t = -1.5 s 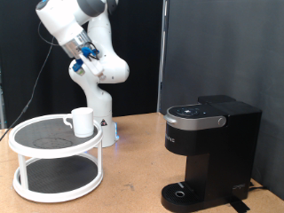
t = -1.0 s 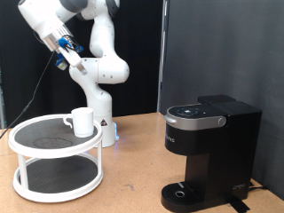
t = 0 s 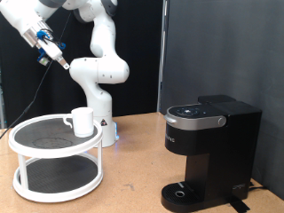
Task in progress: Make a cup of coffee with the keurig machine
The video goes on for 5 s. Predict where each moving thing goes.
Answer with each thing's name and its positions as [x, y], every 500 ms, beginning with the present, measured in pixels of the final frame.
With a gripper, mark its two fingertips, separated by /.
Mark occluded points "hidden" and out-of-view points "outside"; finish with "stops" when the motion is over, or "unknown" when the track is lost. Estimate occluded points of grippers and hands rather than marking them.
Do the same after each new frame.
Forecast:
white mug: [82, 122] [82, 122] [82, 122] [82, 122] [82, 122] [82, 122] [82, 122] [82, 122] [81, 121] [81, 119] [81, 113]
gripper: [68, 69]/[68, 69] [75, 68]/[75, 68] [70, 70]/[70, 70] [68, 85]/[68, 86] [69, 97]/[68, 100] [71, 106]/[68, 110] [70, 111]/[67, 115] [69, 115]/[66, 121] [68, 117]/[67, 119] [66, 119]/[66, 119] [68, 111]/[68, 111]

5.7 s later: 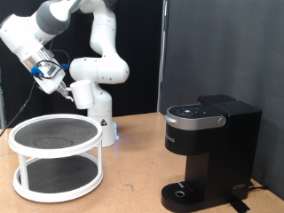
white mug: [82, 95] [96, 99] [111, 108] [123, 116] [132, 124] [137, 135] [142, 148] [146, 159] [153, 165] [162, 169] [168, 171]
gripper: [67, 95]/[67, 95] [81, 97]/[81, 97] [96, 105]/[96, 105] [111, 114]/[110, 114] [115, 117]/[115, 117] [120, 129]/[120, 129] [126, 141]/[126, 141] [130, 153]/[130, 153] [136, 160]/[136, 160] [146, 163]/[146, 163] [153, 165]/[153, 165]

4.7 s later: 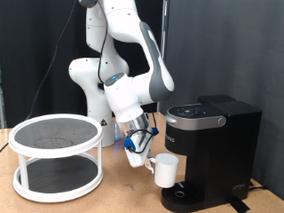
white mug: [165, 170] [171, 172] [174, 174] [175, 176] [174, 181] [174, 181] [174, 181] [174, 181] [174, 181] [176, 182] [177, 182]
gripper: [149, 164]/[149, 164] [156, 165]/[156, 165] [158, 168]/[158, 168] [159, 169]/[159, 169] [160, 169]/[160, 169] [161, 166]/[159, 172] [157, 160]/[154, 173] [149, 157]/[147, 169] [153, 157]/[152, 169] [157, 158]/[156, 170] [158, 158]/[157, 170]

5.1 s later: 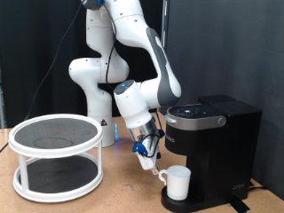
gripper: [158, 158]/[157, 170] [155, 157]/[154, 169] [154, 150]/[154, 163] [158, 135]/[162, 146] [163, 120]/[168, 129] [168, 104]/[175, 112] [172, 87]/[179, 93] [172, 74]/[178, 77] [172, 65]/[179, 66] [164, 60]/[172, 59] [166, 60]/[177, 58]

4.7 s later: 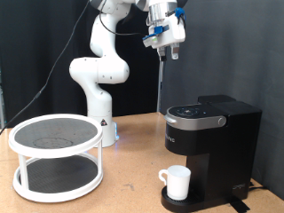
gripper: [164, 60]/[173, 59] [169, 60]/[180, 59] [172, 66]/[185, 66] [180, 77]/[194, 79] [183, 83]/[199, 86] [186, 90]/[193, 91] [186, 95]/[186, 95] [186, 102]/[186, 102] [186, 110]/[186, 110] stops

